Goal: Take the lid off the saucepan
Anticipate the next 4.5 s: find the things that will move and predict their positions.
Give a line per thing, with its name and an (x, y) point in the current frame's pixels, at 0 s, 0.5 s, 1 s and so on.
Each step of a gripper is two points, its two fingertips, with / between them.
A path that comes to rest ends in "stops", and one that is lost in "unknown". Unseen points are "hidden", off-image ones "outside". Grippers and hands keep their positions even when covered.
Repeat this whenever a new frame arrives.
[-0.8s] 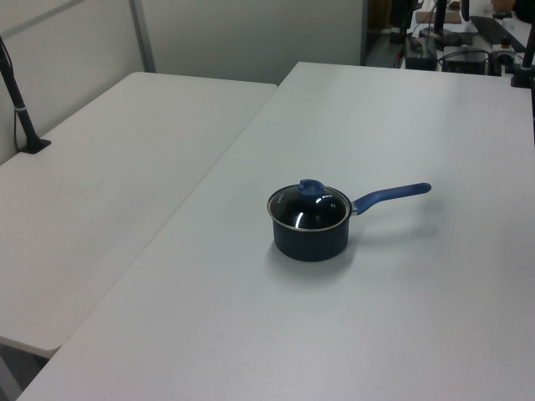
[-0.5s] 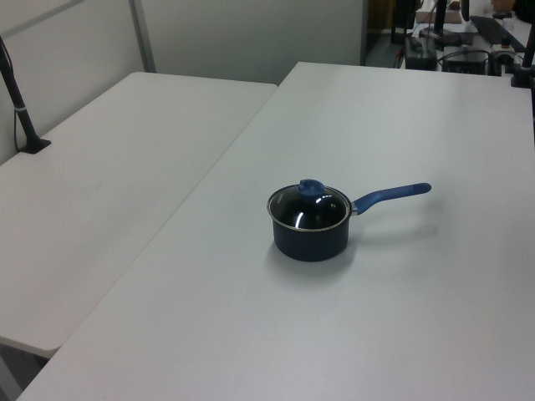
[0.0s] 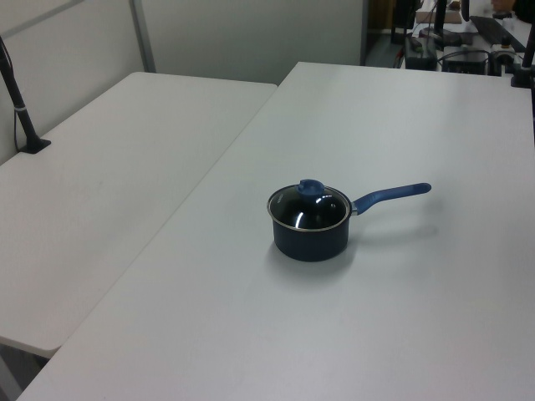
glass lid with blue knob: (309, 206) (309, 206) (309, 206) (307, 206) (302, 208) (298, 204) (356, 157) (407, 127) (416, 157) (415, 162)
gripper: (408, 30)/(399, 44) (401, 55)/(390, 71) (341, 149)/(313, 165) (320, 184)/(291, 200) (315, 192)/(296, 205) (311, 188)/(294, 199) (349, 132)/(338, 147) (411, 107)/(405, 121) (421, 142)/(418, 158) (414, 119)/(406, 143)

